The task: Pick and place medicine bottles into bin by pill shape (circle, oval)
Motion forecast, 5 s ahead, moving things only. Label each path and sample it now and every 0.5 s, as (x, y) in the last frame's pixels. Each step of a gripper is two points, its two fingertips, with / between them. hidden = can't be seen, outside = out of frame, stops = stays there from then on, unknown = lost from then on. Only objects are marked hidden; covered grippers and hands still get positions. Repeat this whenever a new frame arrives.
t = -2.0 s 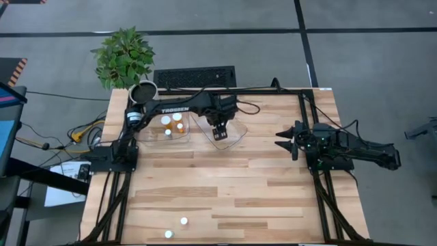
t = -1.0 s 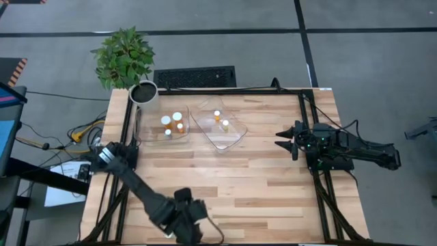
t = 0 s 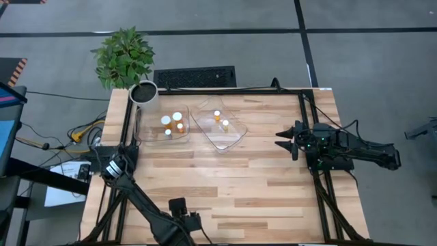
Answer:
robot's left gripper: (185, 216)/(186, 229) (183, 213)/(185, 226) (183, 214)/(184, 227) (182, 210)/(184, 222) (183, 219)/(185, 232) (186, 213)/(187, 226) (185, 214)/(185, 226) (186, 213)/(186, 224) (187, 214)/(187, 220) (199, 195)/(199, 201) (221, 139)/(221, 145)

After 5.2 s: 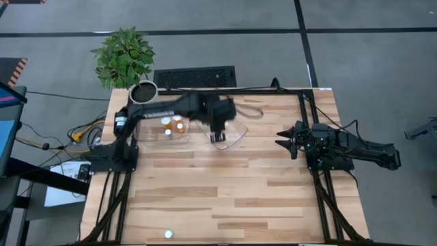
robot's left gripper: (221, 119)/(222, 124) (209, 112)/(210, 117) (209, 119)/(211, 123) (208, 120)/(210, 125) (210, 117)/(211, 123) (207, 113)/(210, 122) (208, 121)/(210, 131) (203, 190)/(204, 204) (176, 227)/(182, 241) (167, 233)/(173, 245) (164, 229)/(169, 241)

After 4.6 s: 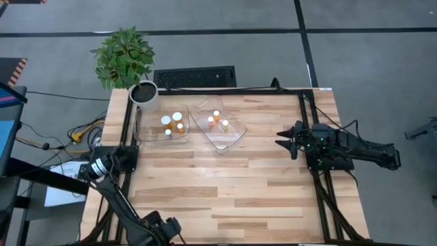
robot's left gripper: (165, 232)/(171, 244) (164, 228)/(169, 241) (166, 226)/(171, 239) (166, 227)/(170, 238) (167, 228)/(170, 235) (171, 226)/(173, 232) (173, 219)/(175, 225) (195, 178)/(196, 184) (216, 129)/(217, 135) (221, 123)/(221, 129) (222, 128)/(222, 133)

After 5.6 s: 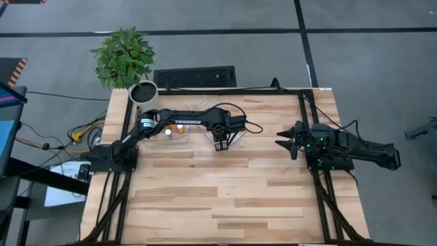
robot's left gripper: (219, 130)/(220, 135) (219, 131)/(220, 138) (218, 126)/(220, 137) (221, 116)/(223, 128) (202, 107)/(207, 120) (176, 131)/(180, 142) (168, 133)/(171, 143) (170, 140)/(170, 151) (170, 143)/(169, 155) (170, 150)/(168, 162) (165, 167)/(158, 180)

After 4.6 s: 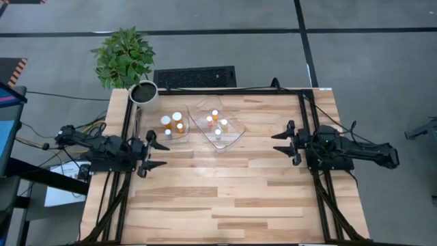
robot's left gripper: (170, 150)/(167, 163) (167, 165)/(160, 177) (169, 160)/(164, 172) stops

